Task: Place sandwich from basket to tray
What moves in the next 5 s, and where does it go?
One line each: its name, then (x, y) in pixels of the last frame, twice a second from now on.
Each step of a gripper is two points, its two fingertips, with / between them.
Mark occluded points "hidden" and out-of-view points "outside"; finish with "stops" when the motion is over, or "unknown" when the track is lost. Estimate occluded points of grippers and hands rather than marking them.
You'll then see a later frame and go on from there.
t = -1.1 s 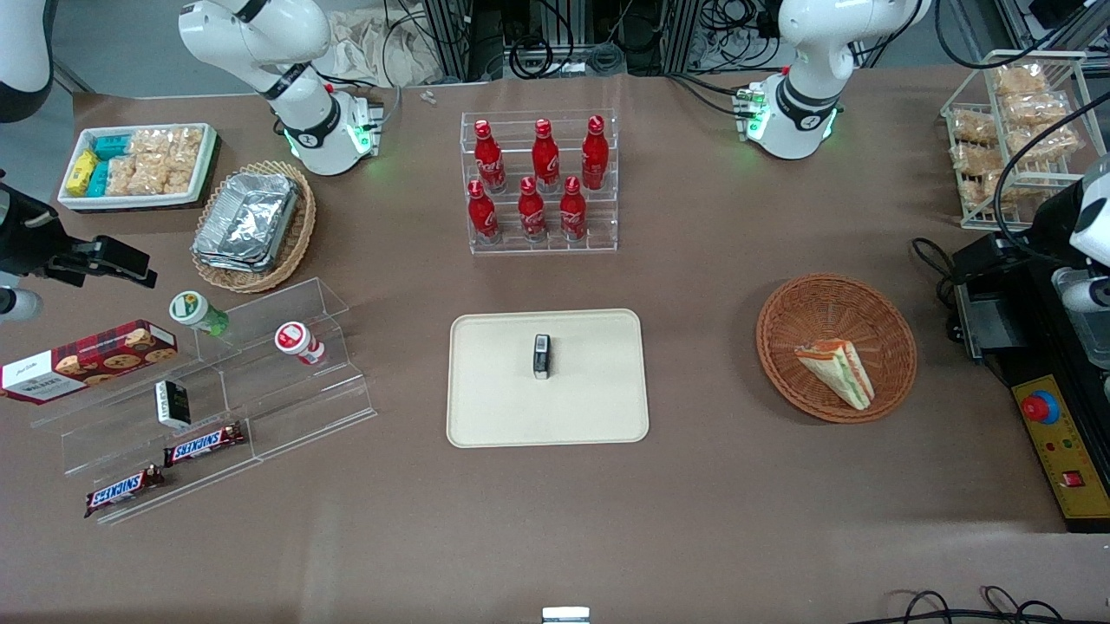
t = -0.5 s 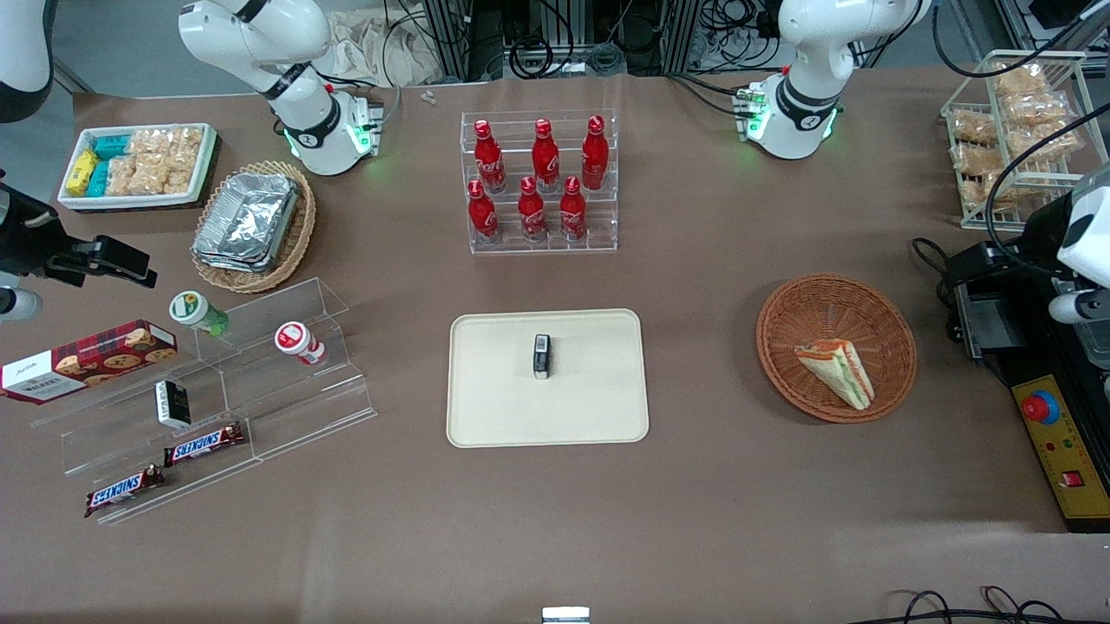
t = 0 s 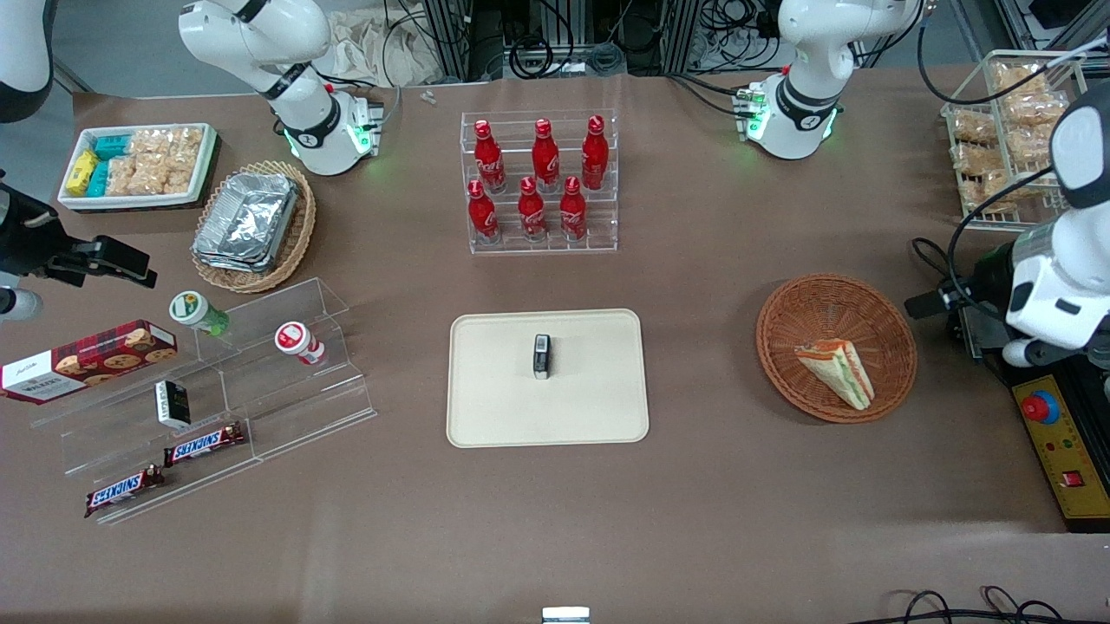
wrapped triangular sandwich: (838, 371) (838, 371) (838, 371) (838, 371) (838, 371) (838, 371) (875, 358) (913, 345) (945, 319) (844, 321) (692, 359)
gripper: (909, 312)/(965, 291) (875, 360)/(912, 323) (857, 372)/(886, 335) (848, 380)/(875, 343) (833, 385)/(858, 347) (822, 379)/(846, 342) (825, 369)/(835, 355) (863, 358)/(869, 350) (940, 295)/(950, 289) (838, 283)/(851, 280) (669, 337)/(681, 336)

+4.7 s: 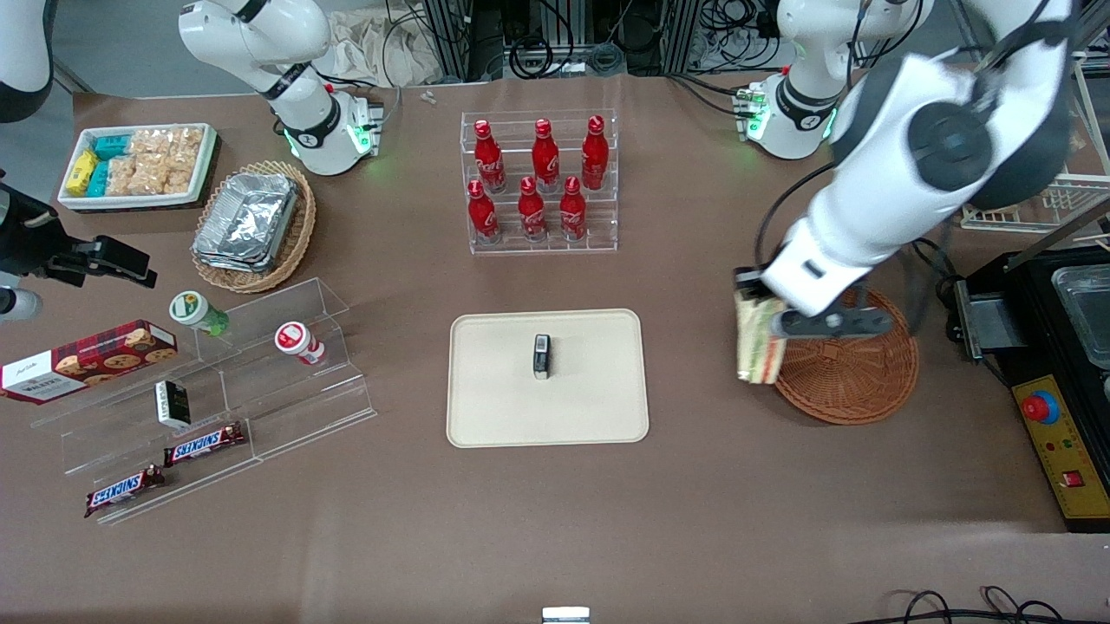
wrapped triangular sandwich: (760, 336) (641, 376) (621, 389) stops
gripper: (758, 302)/(770, 302) (622, 355)/(632, 354) (614, 374)/(624, 373) (614, 373)/(624, 371) (599, 376)/(639, 366) (625, 372)/(673, 356) (742, 349)/(799, 332) (848, 315)/(908, 299) (866, 286)/(923, 268) (901, 296)/(960, 277) (903, 326)/(960, 309)

